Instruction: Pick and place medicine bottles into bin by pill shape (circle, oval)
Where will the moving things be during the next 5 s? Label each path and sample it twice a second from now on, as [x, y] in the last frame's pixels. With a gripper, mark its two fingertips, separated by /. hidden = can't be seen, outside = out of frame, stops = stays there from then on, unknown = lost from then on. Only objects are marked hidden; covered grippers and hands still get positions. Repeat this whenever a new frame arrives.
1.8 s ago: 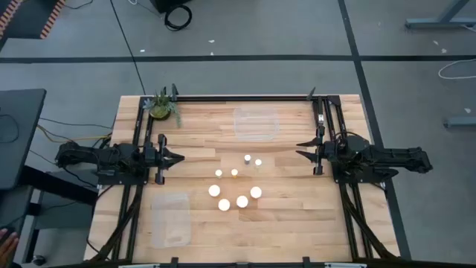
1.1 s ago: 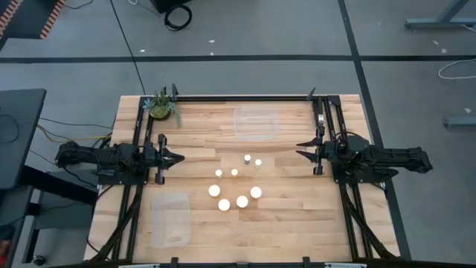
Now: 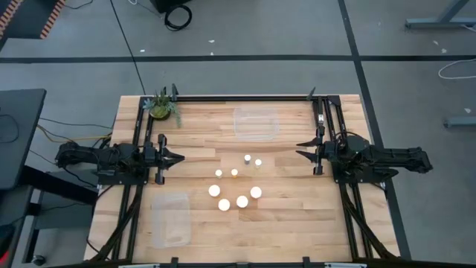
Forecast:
robot's right gripper: [296, 151]/[296, 145] [296, 151]/[296, 145] [296, 151]/[296, 145] [296, 151]/[296, 145] [296, 151]/[296, 145] [297, 151]/[297, 146] [295, 141]/[296, 137] [284, 143]/[285, 140] [267, 146]/[269, 141] [257, 152]/[258, 147] [254, 153]/[255, 148]

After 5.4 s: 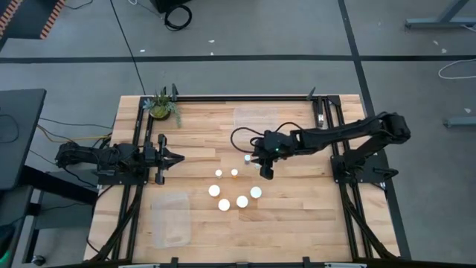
robot's right gripper: [252, 162]/[252, 157] [254, 168]/[255, 162] [257, 165]/[259, 152] [255, 158]/[257, 145] [253, 163]/[256, 149] [254, 167]/[257, 154] [258, 168]/[259, 159] [258, 166]/[259, 160] [256, 160]/[257, 154] [250, 137]/[252, 131] [260, 120]/[262, 115]

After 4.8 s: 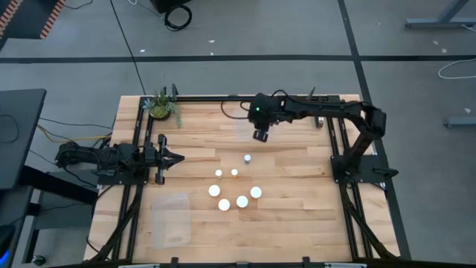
robot's right gripper: [255, 125]/[257, 119] [265, 118]/[267, 113] [266, 122]/[268, 117] [266, 122]/[268, 117] [266, 122]/[268, 116] [265, 123]/[268, 117] [266, 127]/[269, 121] [266, 127]/[269, 121] [264, 125]/[268, 117] [253, 136]/[257, 125] [246, 155]/[248, 144]

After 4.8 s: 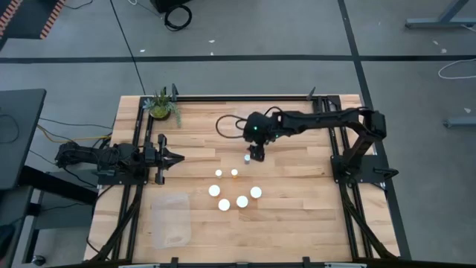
robot's right gripper: [247, 150]/[249, 139] [242, 155]/[244, 143] [240, 163]/[240, 151] [247, 165]/[247, 153] [248, 163]/[247, 155] [248, 159]/[248, 153] [250, 142]/[250, 135] [254, 122]/[256, 117] [250, 124]/[252, 119] [252, 119]/[254, 114] [253, 123]/[255, 118]

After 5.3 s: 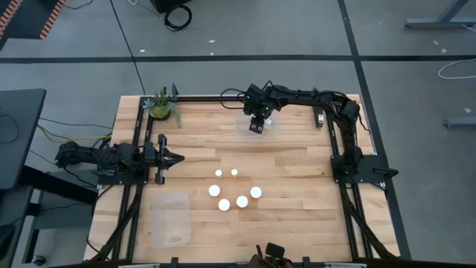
small bottle with yellow pills: [268, 124] [268, 124] hidden hidden hidden hidden hidden hidden hidden hidden [269, 111]
robot's right gripper: [253, 124]/[256, 118] [257, 128]/[260, 119] [262, 128]/[265, 118] [265, 128]/[268, 121] [267, 126]/[268, 121] [270, 122]/[271, 118] [268, 120]/[270, 115] [268, 119]/[269, 114] [268, 120]/[270, 113] [266, 113]/[269, 106] [254, 115]/[256, 107]

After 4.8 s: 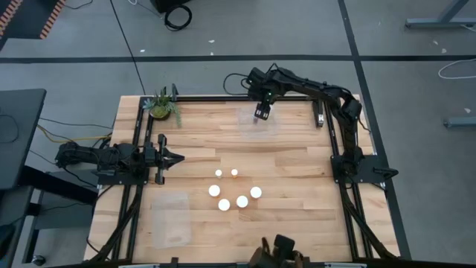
robot's right gripper: [261, 110]/[264, 103] [242, 130]/[243, 121] [234, 158]/[234, 149] [230, 182]/[228, 172] [220, 177]/[218, 166] [231, 179]/[228, 168] [234, 183]/[231, 170] [235, 178]/[233, 169] [238, 164]/[237, 158] [244, 129]/[245, 122] [257, 121]/[259, 115]

